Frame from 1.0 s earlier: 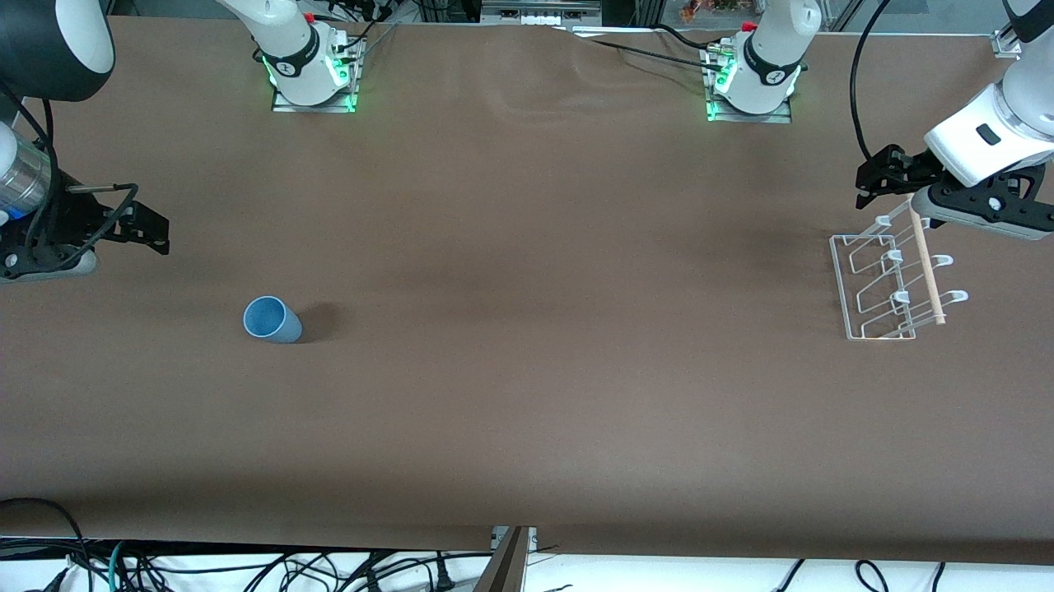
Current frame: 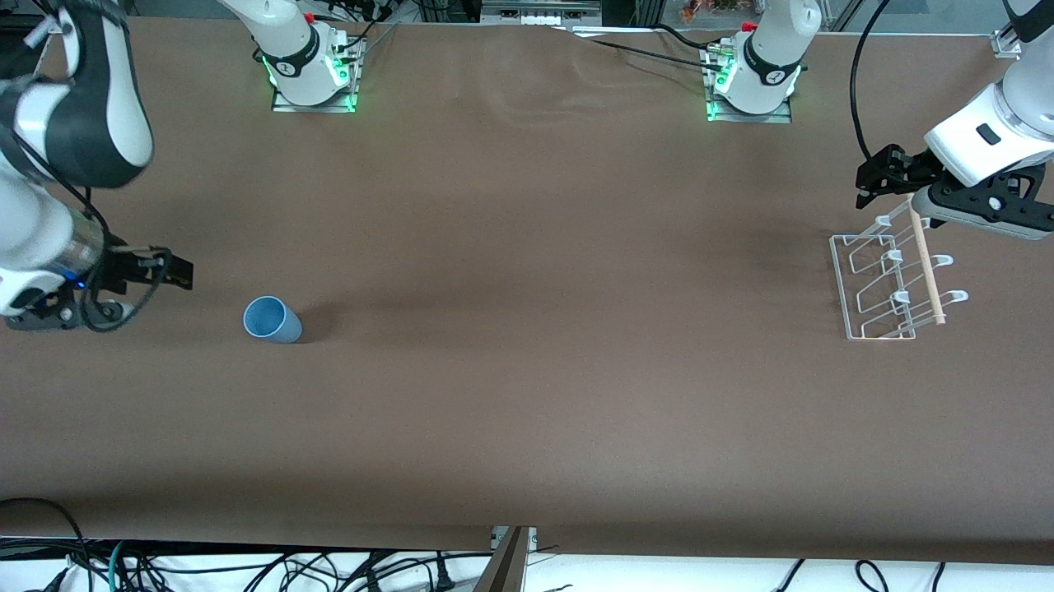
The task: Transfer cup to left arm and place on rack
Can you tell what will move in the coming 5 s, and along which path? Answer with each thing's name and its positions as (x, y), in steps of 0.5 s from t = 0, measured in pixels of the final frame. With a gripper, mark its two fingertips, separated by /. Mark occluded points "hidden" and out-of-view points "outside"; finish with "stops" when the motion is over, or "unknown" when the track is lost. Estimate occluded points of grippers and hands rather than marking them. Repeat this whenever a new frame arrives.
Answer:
blue plastic cup: (272, 319) (272, 319) (272, 319) (272, 319) (277, 323) (311, 331) (397, 330) (498, 322) (584, 311) (613, 295) (621, 290)
robot's left gripper: (860, 203)/(927, 220) (860, 202)/(927, 219) (860, 202)/(927, 219) (860, 202)/(926, 219) (860, 202)/(926, 219) (858, 200)/(925, 217) (828, 204)/(887, 223) (782, 223)/(825, 260) (731, 265)/(758, 318) (685, 275)/(705, 333) (631, 264)/(646, 322)
robot's right gripper: (125, 287)/(186, 283) (180, 317)/(231, 314) (208, 316)/(254, 315) (228, 312)/(265, 312) (252, 313)/(255, 313) (278, 332)/(280, 332) (382, 326)/(384, 326) (488, 324)/(490, 324) (567, 298)/(568, 299) (596, 279)/(597, 280) (601, 275)/(602, 276)

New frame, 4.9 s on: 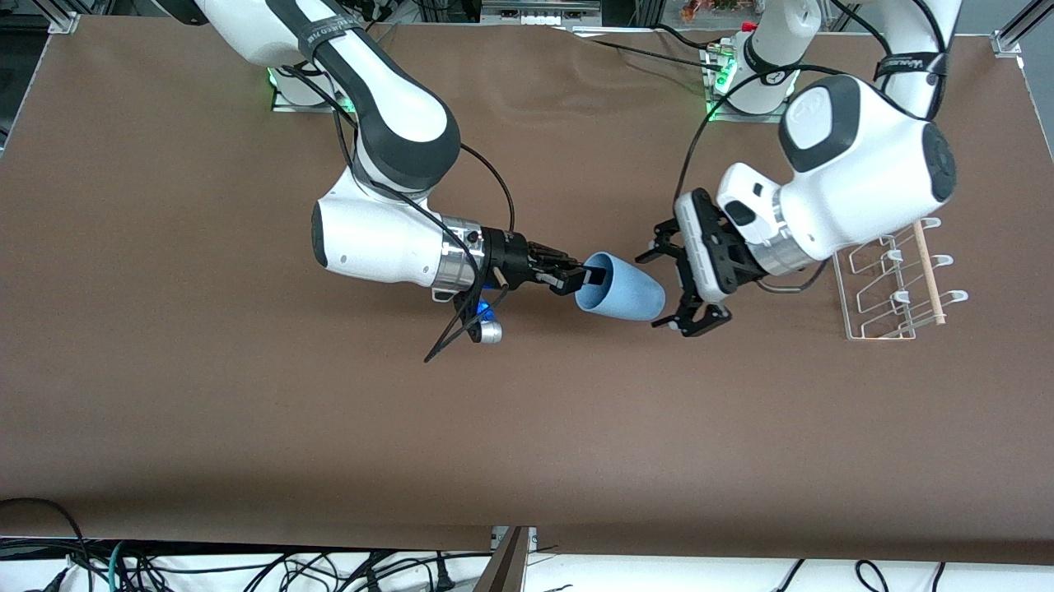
blue plastic cup: (621, 289) (621, 290) (621, 291) (646, 290) (707, 272) (781, 244) (855, 216) (888, 203) (903, 198) (891, 209) (865, 238)
robot's left gripper: (639, 264)/(655, 323) (622, 277)/(633, 323) (624, 278)/(635, 324) (638, 274)/(649, 320) (722, 261)/(733, 305) (824, 231)/(841, 271) (868, 191)/(897, 223) (898, 182)/(923, 212) (903, 181)/(929, 208) (895, 189)/(919, 214) (889, 189)/(922, 219)
robot's right gripper: (601, 275)/(602, 276) (600, 276)/(601, 277) (588, 275)/(601, 287) (484, 293)/(506, 323) (378, 310)/(414, 328) (233, 325)/(281, 336) (147, 301)/(207, 304) (98, 264)/(164, 269) (94, 253)/(161, 255) stops

